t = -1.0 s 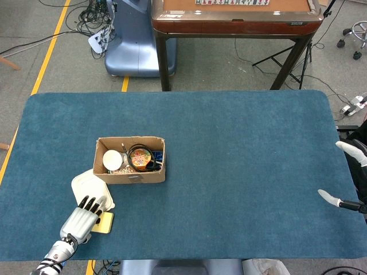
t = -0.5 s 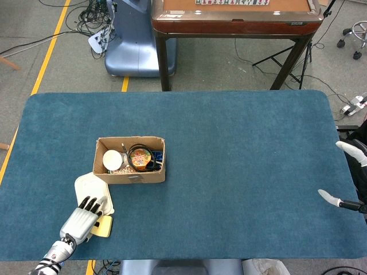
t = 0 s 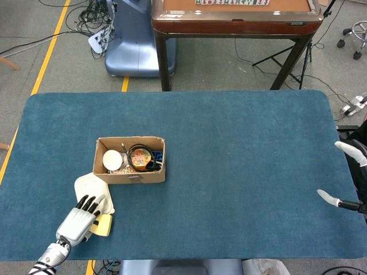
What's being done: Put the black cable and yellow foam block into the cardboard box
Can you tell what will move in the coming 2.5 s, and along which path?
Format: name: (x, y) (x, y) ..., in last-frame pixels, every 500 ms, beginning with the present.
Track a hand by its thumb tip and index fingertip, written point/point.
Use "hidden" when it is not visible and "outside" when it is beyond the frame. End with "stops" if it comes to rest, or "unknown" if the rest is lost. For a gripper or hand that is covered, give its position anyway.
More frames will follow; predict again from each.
yellow foam block: (99, 224) (90, 210) (92, 186) (110, 162) (119, 150) (119, 150)
left robot hand: (93, 230)/(102, 212) (84, 218)/(92, 198) (85, 194)/(92, 173) (102, 174)/(109, 147) (102, 175)/(107, 135) (75, 190)/(76, 148)

